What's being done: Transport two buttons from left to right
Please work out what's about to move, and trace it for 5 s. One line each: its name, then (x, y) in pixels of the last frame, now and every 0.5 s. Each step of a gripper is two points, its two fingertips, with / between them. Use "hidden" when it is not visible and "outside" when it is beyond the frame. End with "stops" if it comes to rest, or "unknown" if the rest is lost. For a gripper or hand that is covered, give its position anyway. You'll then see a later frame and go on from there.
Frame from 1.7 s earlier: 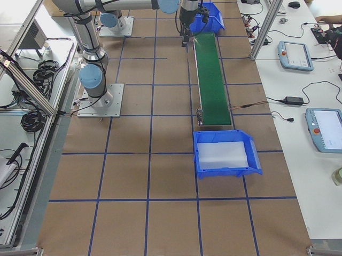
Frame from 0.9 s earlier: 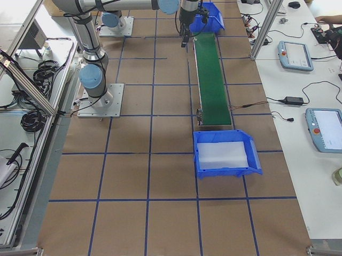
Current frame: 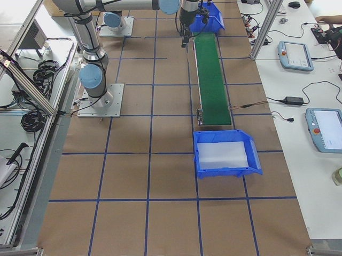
robot's left gripper: outside/(208, 6) (205, 3)/(208, 9) (204, 3)/(209, 9) (200, 8)/(205, 12) (198, 9)/(202, 14) (197, 11)/(202, 16) (197, 13)/(201, 18) (196, 13)/(200, 18) (195, 15)/(199, 20) (196, 16)/(199, 20) (199, 12)/(201, 14)
robot's right gripper: (182, 37)/(183, 47) (183, 37)/(185, 47) (185, 37)/(187, 47) (184, 31)/(186, 42) (184, 29)/(185, 39) stops

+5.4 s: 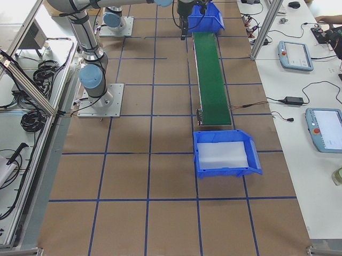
red-capped push button: hidden hidden hidden (210, 22) (208, 30) (207, 37) (207, 38) (208, 40) (208, 42) stops
robot's left gripper: (203, 0)/(205, 3) outside/(208, 2) (205, 14)/(208, 16) (204, 25)/(207, 28) (202, 31)/(204, 33) (201, 31)/(204, 35) (204, 20)/(210, 27) (208, 2)/(212, 8) (208, 1)/(211, 7) (209, 1)/(212, 6) outside/(213, 2)

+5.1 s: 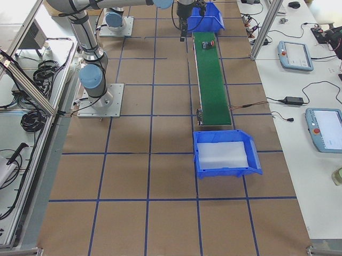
red-capped push button: (208, 44) (209, 46) (209, 47) (209, 49) (209, 50) (210, 51) (210, 53) (211, 54) (212, 55) (212, 61) (212, 74)
robot's left gripper: outside/(214, 1) outside outside/(200, 1) outside/(192, 2) outside/(202, 1) (197, 1)/(208, 4) (197, 5)/(208, 7) (199, 10)/(209, 11) (203, 12)/(213, 12) (204, 14)/(215, 15) (204, 18)/(215, 19)
robot's right gripper: (181, 30)/(182, 41) (181, 30)/(182, 41) (184, 31)/(186, 41) (193, 34)/(195, 44) (200, 41)/(203, 50) (206, 44)/(207, 54) (207, 47)/(208, 56) (206, 50)/(207, 58) (206, 54)/(207, 58) (209, 59)/(210, 62) (208, 70)/(210, 74)

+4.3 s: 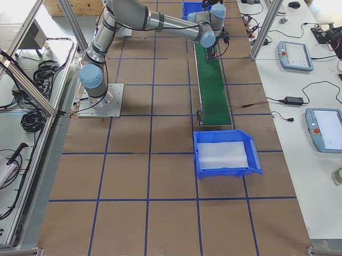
red-capped push button: (212, 56) (212, 69) (212, 81) (208, 109) (207, 131) (213, 144) (216, 149) (215, 152) (214, 154) stops
robot's left gripper: (204, 13)/(215, 14) (204, 16)/(215, 17) (204, 20)/(215, 21) (204, 22)/(215, 23) (203, 23)/(214, 23) (202, 23)/(213, 24) (202, 24)/(213, 25) (203, 24)/(214, 25) (204, 25)/(214, 25) (205, 23)/(214, 23) (206, 14)/(216, 14)
robot's right gripper: (208, 56)/(209, 59) (210, 64)/(211, 68) (206, 82)/(208, 87) (202, 109)/(204, 114) (199, 129)/(200, 135) (209, 144)/(210, 150) (212, 146)/(213, 152) (211, 149)/(213, 155) (210, 152)/(212, 158) (210, 152)/(211, 158) (210, 149)/(212, 160)

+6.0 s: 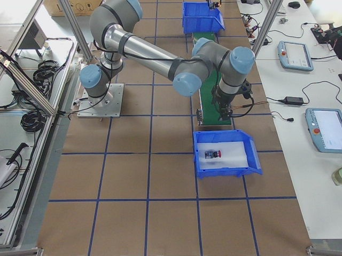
yellow-capped push button: (214, 5) hidden hidden hidden (207, 38) (208, 39) (208, 41) (208, 42) (208, 44) stops
robot's left gripper: (209, 7)/(220, 5) (208, 22)/(218, 22) (204, 30)/(215, 30) (202, 30)/(213, 31) (203, 26)/(215, 26) (207, 6)/(219, 5) outside outside outside outside outside
robot's right gripper: (214, 104)/(220, 119) (214, 67)/(221, 79) (208, 48)/(213, 61) (208, 44)/(211, 56) (206, 41)/(210, 53) (205, 40)/(209, 52) (206, 38)/(209, 49) (207, 41)/(209, 51) (207, 42)/(210, 53) stops

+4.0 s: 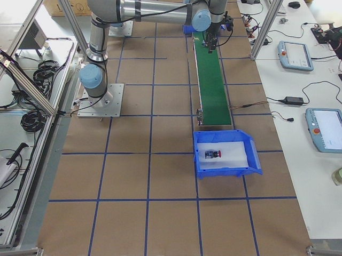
yellow-capped push button: (208, 44) (209, 45) (209, 46) (209, 48) (209, 50) (209, 51) (210, 53) (210, 54) (210, 55) (213, 59) (216, 64)
robot's right gripper: (207, 42)/(210, 53) (207, 43)/(209, 54) (207, 43)/(209, 54) (207, 43)/(209, 53) (211, 45)/(211, 55) (211, 46)/(209, 56) (207, 45)/(204, 54) (206, 45)/(202, 53) (208, 49)/(206, 57) (208, 54)/(207, 58) (212, 59)/(213, 63)

